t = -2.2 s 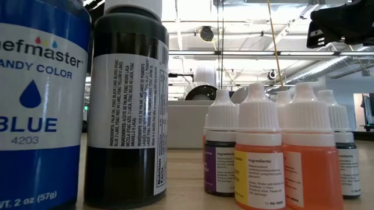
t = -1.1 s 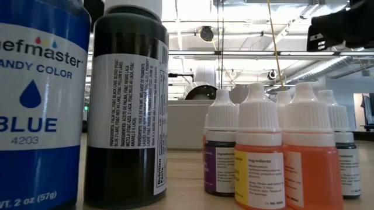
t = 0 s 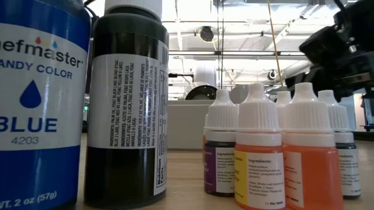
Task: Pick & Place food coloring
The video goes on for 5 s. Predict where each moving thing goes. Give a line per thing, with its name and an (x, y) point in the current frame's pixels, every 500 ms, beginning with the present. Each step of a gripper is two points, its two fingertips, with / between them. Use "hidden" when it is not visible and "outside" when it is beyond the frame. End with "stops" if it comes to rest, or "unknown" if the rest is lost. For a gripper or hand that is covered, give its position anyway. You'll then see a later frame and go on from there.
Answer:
robot's left gripper: (115, 101)/(115, 101) (121, 117)/(121, 117) (131, 111)/(131, 111) (130, 115)/(130, 115) (119, 107)/(119, 107) (123, 86)/(123, 87) stops
robot's right gripper: (275, 109)/(275, 109) (244, 119)/(244, 119) (237, 121)/(237, 121) (242, 126)/(242, 126) (259, 141)/(259, 141) (272, 81)/(272, 81) outside outside outside/(140, 30) outside/(132, 35) (129, 19)/(130, 53)

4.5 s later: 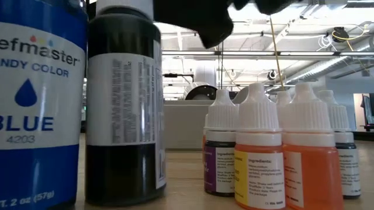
black food coloring bottle: (124, 90) (134, 91) (130, 94) (145, 67) (197, 12) (267, 14) (278, 13) (230, 25) (192, 58) (176, 84) (176, 105)
robot's left gripper: (123, 86)/(123, 86) (124, 86)/(125, 87) (125, 86)/(125, 87) (124, 87)/(125, 87) (125, 87)/(125, 87) (125, 87)/(125, 87) (124, 87)/(125, 87) (124, 80)/(125, 80) (124, 74)/(124, 75) stops
robot's right gripper: outside/(129, 36) (128, 20)/(130, 54) (130, 51)/(132, 67) (141, 41)/(140, 51) outside outside/(262, 2) outside/(278, 8) (230, 10)/(227, 17) (190, 48)/(190, 52) (177, 78)/(178, 81) (175, 93)/(177, 94)

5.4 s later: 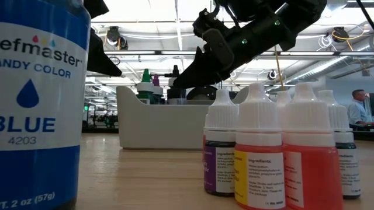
black food coloring bottle: (176, 104) (178, 106) (179, 107) (181, 108) (174, 111) (171, 113) stops
robot's left gripper: (123, 74)/(124, 75) (123, 74)/(124, 75) (124, 74)/(124, 75) (124, 72)/(124, 73) (125, 72)/(125, 73) (126, 74)/(127, 74) (126, 75)/(127, 76) (126, 75)/(127, 76) (124, 73)/(125, 73) (123, 71)/(124, 72) (122, 67)/(123, 67)
robot's right gripper: (175, 92)/(177, 93) (177, 96)/(180, 97) (179, 96)/(181, 98) (179, 96)/(181, 97) (176, 104)/(179, 105) (173, 106)/(176, 107) (174, 87)/(179, 91) (222, 35)/(218, 41) (274, 49)/(274, 49) (291, 47)/(291, 47) (298, 50)/(298, 50)

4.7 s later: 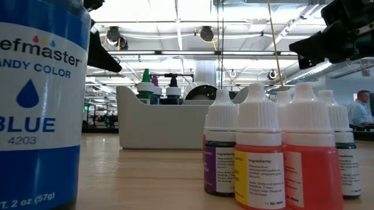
robot's left gripper: (123, 70)/(124, 70) (129, 52)/(129, 52) outside outside outside (111, 38)/outside (120, 31)/outside (116, 30)/outside (112, 45)/outside (116, 92)/outside (108, 89)/outside
robot's right gripper: (292, 48)/(291, 48) (299, 52)/(299, 52) (300, 59)/(300, 59) (300, 60)/(300, 60) (300, 62)/(300, 62) stops

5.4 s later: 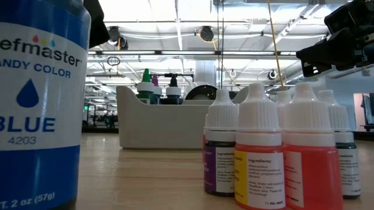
blue food coloring bottle: (33, 85) (32, 80) (32, 75) (74, 67) (127, 59) (179, 50) (177, 70) (173, 85) (171, 102) (169, 108) (166, 108)
robot's left gripper: (90, 83)/outside (95, 56)/outside (97, 45)/outside outside outside (187, 36)/(189, 30) (184, 60)/(188, 57) (179, 67)/(184, 65) (178, 85)/(183, 85) (176, 93)/(181, 93) (178, 101)/(183, 102)

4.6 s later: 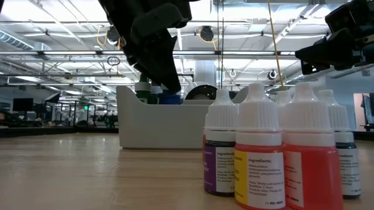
blue food coloring bottle: (169, 109) (165, 108) (162, 107) stops
robot's left gripper: (177, 93)/(181, 94) (178, 101)/(183, 103) (173, 100)/(179, 100) (167, 59)/(173, 51) outside (117, 55)/(117, 55) (115, 81)/(115, 81) (120, 72)/(120, 71) (135, 60)/(131, 54) (141, 70)/(137, 66) (145, 82)/(139, 79)
robot's right gripper: (299, 64)/(299, 64) (299, 63)/(299, 63) (299, 62)/(299, 62) (299, 61)/(299, 61) (299, 62)/(299, 62) (299, 63)/(299, 63) (298, 59)/(298, 59) (290, 54)/(290, 54) (289, 60)/(289, 60) stops

